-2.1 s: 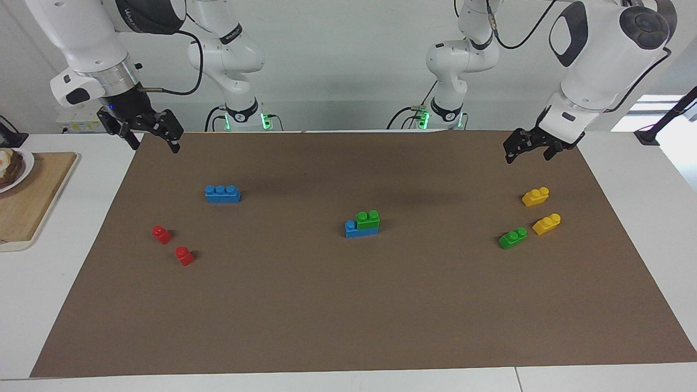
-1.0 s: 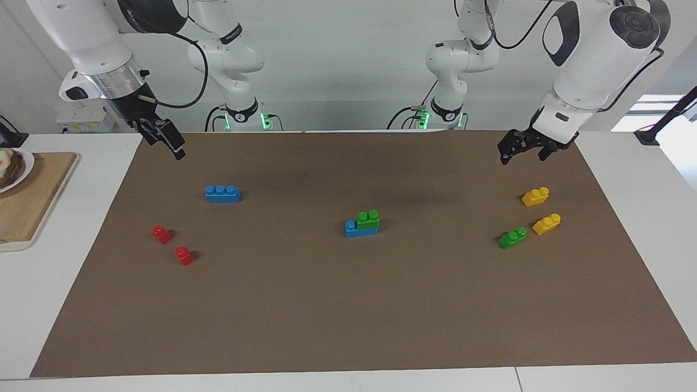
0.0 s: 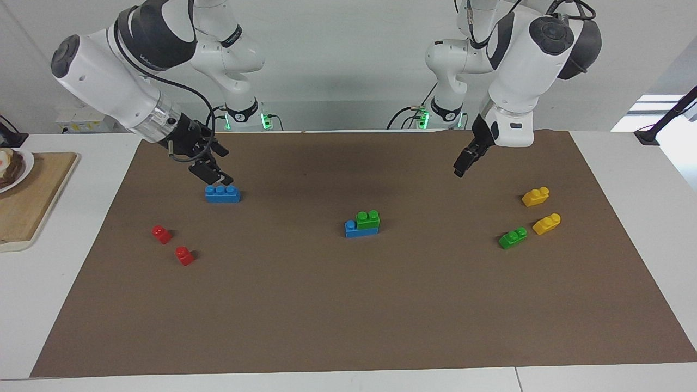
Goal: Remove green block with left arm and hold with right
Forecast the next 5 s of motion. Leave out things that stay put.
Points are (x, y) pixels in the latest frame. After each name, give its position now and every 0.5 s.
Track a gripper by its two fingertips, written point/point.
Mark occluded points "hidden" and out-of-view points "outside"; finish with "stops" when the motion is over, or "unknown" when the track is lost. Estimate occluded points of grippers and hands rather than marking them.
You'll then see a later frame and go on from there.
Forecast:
robot's left gripper: (461, 174)/(482, 155) (440, 179)/(445, 154) (420, 187)/(415, 160) (393, 206)/(385, 179) (385, 220)/(376, 193) (379, 224)/(370, 198) (379, 226)/(369, 200) stops
robot's right gripper: (225, 155)/(229, 181) (249, 173)/(253, 201) (285, 188)/(288, 217) (311, 196)/(314, 223) (326, 200)/(330, 226) (339, 207)/(343, 232) (345, 212)/(349, 236) (348, 215)/(352, 239) (350, 217)/(354, 240) (352, 226)/(353, 238) (354, 228)/(355, 236)

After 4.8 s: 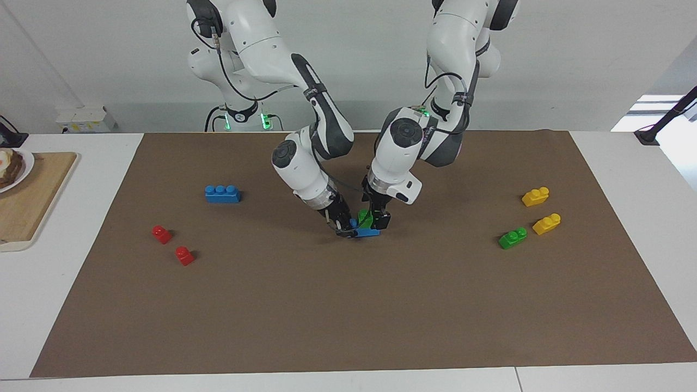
green block: (368, 219) (369, 218) (370, 216) (378, 208) (417, 189) (473, 174) (487, 180) (490, 193) (496, 203) stops
long blue block: (363, 228) (363, 228) (363, 228) (363, 228) (353, 228) (287, 226) (240, 222) (225, 221) (224, 223) stops
robot's left gripper: (374, 228)/(365, 203) (373, 227)/(368, 214) (373, 226)/(369, 215) (378, 217)/(375, 207) (420, 194)/(419, 184) (485, 181)/(487, 172) (486, 181)/(494, 177) (489, 194)/(498, 192) (492, 204)/(502, 202) (489, 206)/(499, 204) (485, 204)/(511, 199)
robot's right gripper: (354, 227)/(356, 236) (354, 228)/(355, 236) (354, 228)/(355, 236) (354, 228)/(355, 236) (351, 229)/(352, 238) (279, 226)/(277, 237) (233, 223)/(232, 233) (216, 221)/(214, 231) (217, 224)/(216, 233) stops

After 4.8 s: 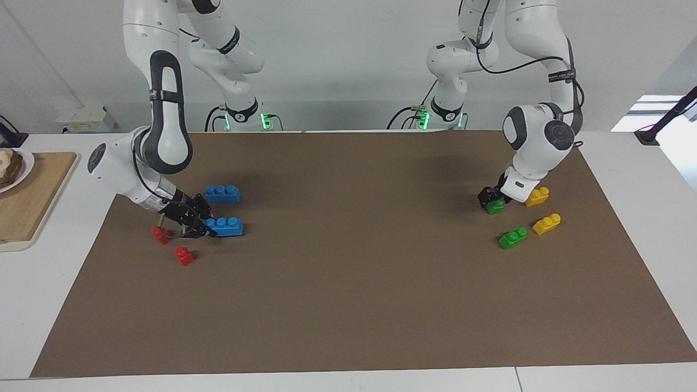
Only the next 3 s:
robot's left gripper: (484, 206)/(505, 202) (492, 194)/(520, 189) (509, 175)/(540, 170) (516, 168)/(551, 166) (510, 167)/(546, 166) (518, 163)/(555, 162) (515, 165)/(551, 164)
robot's right gripper: (217, 226)/(215, 235) (218, 227)/(216, 236) (215, 221)/(211, 242) (192, 205)/(187, 230) (154, 181)/(171, 197) (137, 143)/(172, 146) (128, 140)/(166, 143)

